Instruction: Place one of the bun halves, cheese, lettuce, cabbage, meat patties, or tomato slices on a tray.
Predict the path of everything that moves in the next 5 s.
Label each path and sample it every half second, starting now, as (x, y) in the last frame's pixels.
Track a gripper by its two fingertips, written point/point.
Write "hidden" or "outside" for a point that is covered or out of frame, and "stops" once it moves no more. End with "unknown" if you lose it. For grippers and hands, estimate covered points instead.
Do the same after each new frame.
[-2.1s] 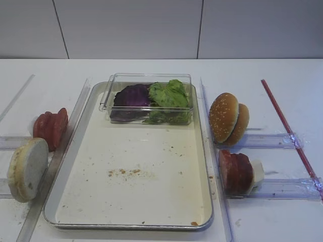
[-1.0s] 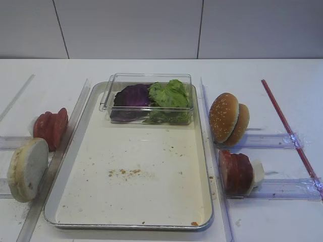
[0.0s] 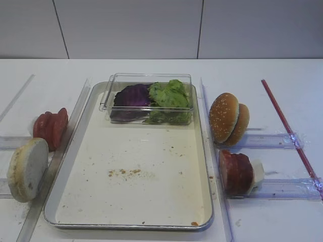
robot's left gripper: outside outside outside outside outside outside/(1, 137) (6, 136)/(30, 137) (18, 139)/(41, 139) (25, 144)/(46, 145) (25, 147)/(47, 147) (25, 150)/(45, 150)

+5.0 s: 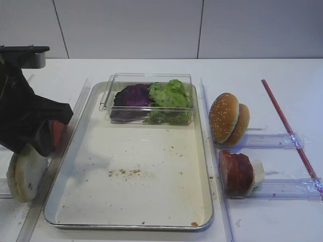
plain white bun half: (32, 169) (33, 169) (33, 169) (33, 169) (31, 166) (32, 163) (61, 150) (107, 131) (137, 134) (144, 149) (144, 157)
robot's left gripper: (25, 150)/(45, 150) (25, 152)/(42, 153) (30, 155)/(46, 156) (30, 153)/(37, 154) (28, 153)/(33, 153) (25, 147)/(30, 148) (51, 139)/(55, 139) (99, 114)/(102, 113) (132, 126)/(135, 124) (135, 140)/(138, 139) (138, 148)/(140, 147)

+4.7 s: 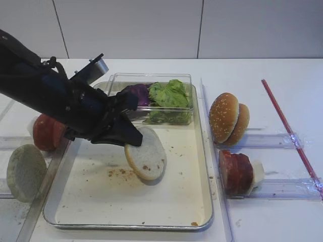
plain white bun half: (145, 153) (144, 160) (141, 164) (138, 168) stops
robot's left gripper: (137, 143)/(140, 142) (137, 151)/(139, 150) (132, 153)/(135, 153) (121, 155)/(134, 154) (116, 156)/(137, 155) (101, 144)/(123, 145) (48, 126)/(72, 131) outside/(6, 103) outside outside outside

